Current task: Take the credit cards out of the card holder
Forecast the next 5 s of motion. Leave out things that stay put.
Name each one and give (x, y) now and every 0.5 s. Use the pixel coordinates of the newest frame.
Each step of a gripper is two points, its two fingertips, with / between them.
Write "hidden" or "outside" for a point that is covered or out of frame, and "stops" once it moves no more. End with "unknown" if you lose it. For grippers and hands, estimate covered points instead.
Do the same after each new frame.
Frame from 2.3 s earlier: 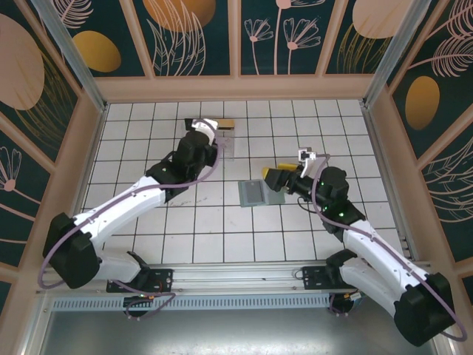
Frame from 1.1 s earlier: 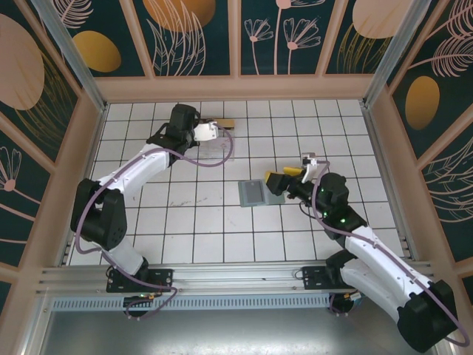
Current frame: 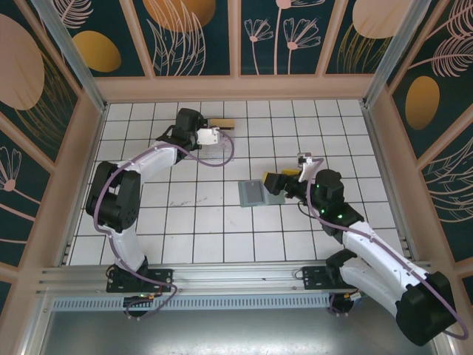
robot's left gripper: (195, 127)/(195, 128) (195, 125)/(195, 126) (196, 126)/(197, 126) (197, 121)/(197, 126) (191, 106)/(194, 114) (189, 101)/(195, 119) (189, 104)/(195, 123) (189, 101)/(195, 120) (189, 99)/(196, 117) (175, 85)/(192, 105) (141, 86)/(173, 87)

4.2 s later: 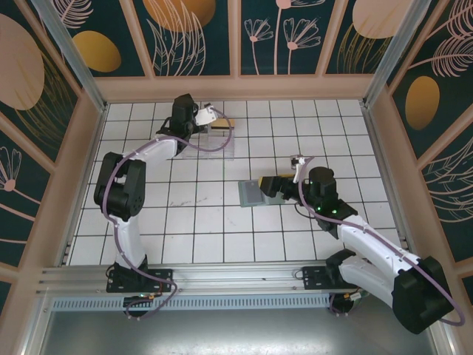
grey-green card holder: (262, 192) (262, 192) (262, 192) (262, 192) (254, 192) (247, 194) stops
black credit card: (253, 192) (253, 192) (253, 192) (253, 192) (245, 192) (239, 193) stops
robot's left gripper: (188, 96)/(196, 116) (157, 80)/(184, 94) (149, 104)/(174, 101) (193, 161)/(204, 157) (205, 174)/(216, 169) (216, 187)/(225, 182) (223, 188)/(232, 184) (229, 190)/(238, 186) (230, 192)/(239, 189) (235, 192)/(243, 189) (231, 188)/(240, 185)
robot's right gripper: (260, 180)/(276, 176) (260, 179)/(277, 175) (265, 177)/(280, 177) (281, 187)/(286, 188) (272, 190)/(277, 190) (263, 192)/(269, 193) stops

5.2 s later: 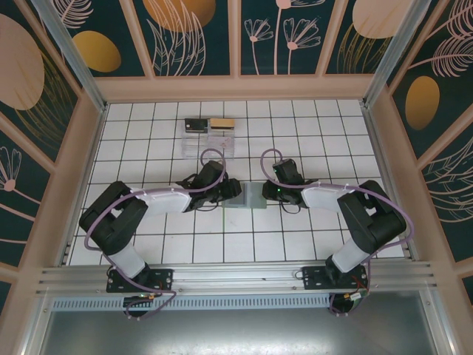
robot's left gripper: (231, 189)/(240, 186) (230, 190)/(239, 188) (230, 192)/(239, 189) (237, 193)/(248, 191) (241, 191)/(252, 189) (258, 186)/(268, 184) (234, 182)/(236, 182) (231, 191)/(231, 191) stops
robot's right gripper: (264, 191)/(269, 191) (264, 191)/(268, 191) (264, 191)/(268, 191) (264, 191)/(268, 191) (264, 191)/(268, 191) (274, 181)/(279, 182) (259, 184)/(263, 185) (250, 192)/(252, 192) (247, 195)/(249, 196) stops

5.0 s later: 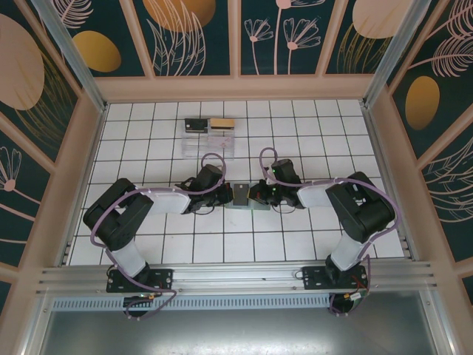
robot's right gripper: (247, 196)/(248, 196) (254, 194)/(255, 195) stops

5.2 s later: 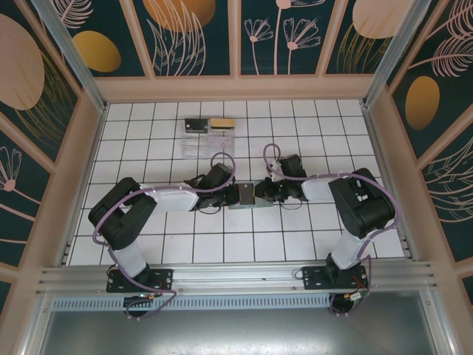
black credit card: (246, 194) (248, 194) (250, 193) (252, 193) (251, 193) (251, 193) (251, 193) (255, 194) (262, 194) (267, 184) (266, 163)
robot's left gripper: (238, 195)/(239, 195) (238, 195)/(239, 194) (238, 194)/(238, 194) (238, 194)/(238, 194) (241, 187)/(242, 187) (242, 193)/(243, 193) (242, 193)/(243, 193) (242, 193)/(243, 193) (242, 193)/(243, 193) (239, 183)/(244, 183) (218, 158)/(232, 154)
robot's right gripper: (253, 194)/(254, 194) (253, 194)/(253, 194) (256, 194)/(257, 194) (260, 193)/(260, 193) (258, 192)/(260, 193) (257, 192)/(259, 193) (256, 193)/(258, 194) (259, 194)/(260, 194) (269, 194)/(269, 194) (272, 185)/(272, 185) (272, 165)/(272, 165)

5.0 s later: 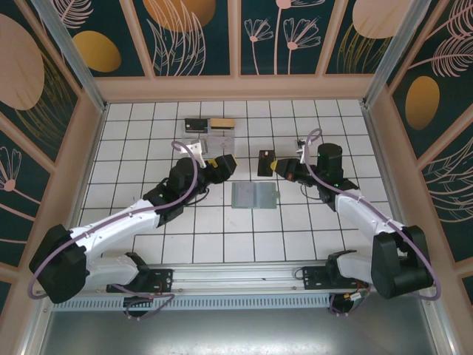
black credit card: (266, 163) (259, 161) (253, 159) (250, 161) (247, 162) (242, 161) (227, 149) (213, 136) (201, 126) stops
robot's left gripper: (218, 158)/(233, 154) (234, 163)/(239, 162) (240, 162)/(243, 161) (242, 163)/(243, 163) (242, 164)/(242, 164) (236, 160)/(237, 160) (211, 151)/(212, 151) (204, 148)/(204, 148) (194, 127)/(195, 127) stops
robot's right gripper: (272, 165)/(272, 165) (265, 160)/(265, 160) (260, 164)/(260, 163) (257, 166)/(257, 166) (256, 167)/(257, 165) (257, 166)/(264, 161) (261, 167)/(276, 159) (264, 168)/(280, 161) stops

